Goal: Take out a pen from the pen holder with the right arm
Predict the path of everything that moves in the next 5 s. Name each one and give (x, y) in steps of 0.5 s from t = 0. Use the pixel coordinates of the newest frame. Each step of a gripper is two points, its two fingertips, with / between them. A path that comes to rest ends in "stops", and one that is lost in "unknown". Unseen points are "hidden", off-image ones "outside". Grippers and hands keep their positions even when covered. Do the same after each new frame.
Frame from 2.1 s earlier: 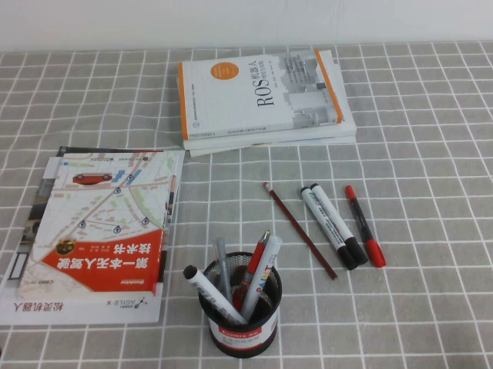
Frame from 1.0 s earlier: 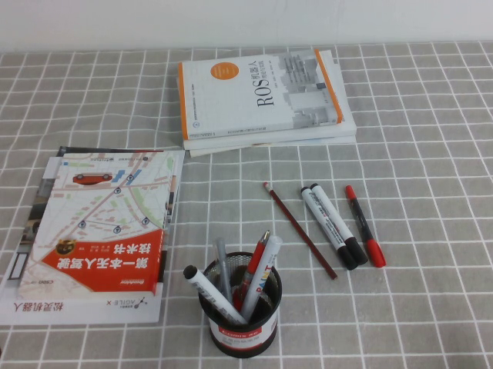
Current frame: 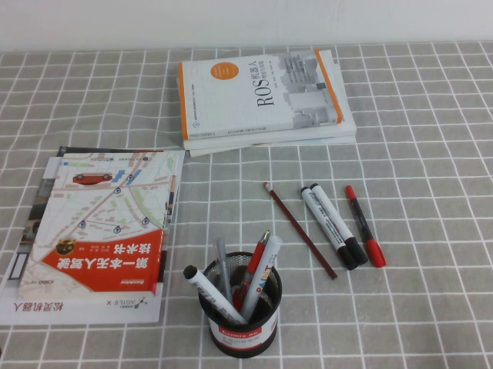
white marker with black cap: (220, 303) (220, 303) (220, 303) (220, 303) (220, 303) (220, 303) (220, 303) (220, 303) (220, 303) (221, 302) (223, 291)
black robot gripper: outside outside outside outside (381, 264)/(388, 248) (224, 315)/(243, 282) (173, 310)/(206, 258) (165, 282)/(195, 240) (171, 285)/(198, 247) (178, 278)/(197, 252) (180, 261)/(192, 245)

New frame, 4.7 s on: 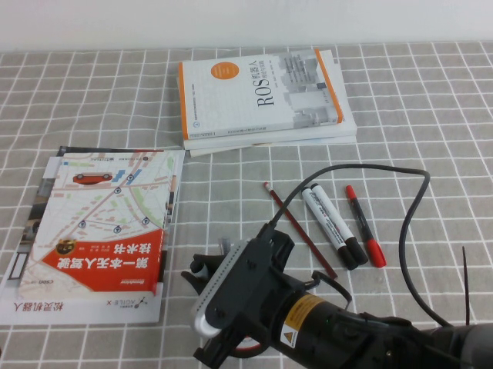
white marker with black cap: (224, 301) (225, 277) (265, 180) (424, 138) (365, 160) (379, 216) (366, 234) (319, 235) (293, 237) (283, 238) (283, 238)
black robot gripper: (181, 273)/(193, 256) (181, 245)/(195, 229) (218, 132)/(239, 116) (401, 89)/(420, 79) (333, 119)/(351, 110) (354, 167)/(371, 161) (339, 190)/(355, 186) (294, 201)/(309, 196) (269, 204)/(284, 199) (257, 200)/(275, 194) (297, 162)/(315, 156)

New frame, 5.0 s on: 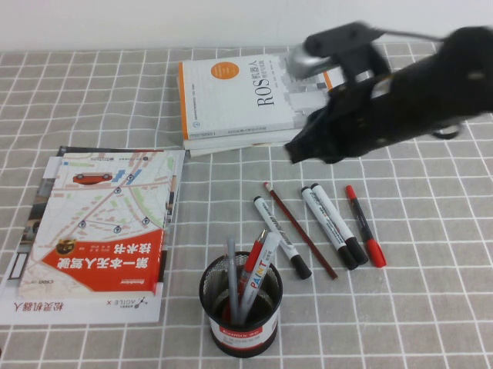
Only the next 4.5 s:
black robot gripper: (291, 156)/(310, 151) (382, 245)/(396, 237) (448, 248)/(457, 237) outside outside outside outside outside outside outside

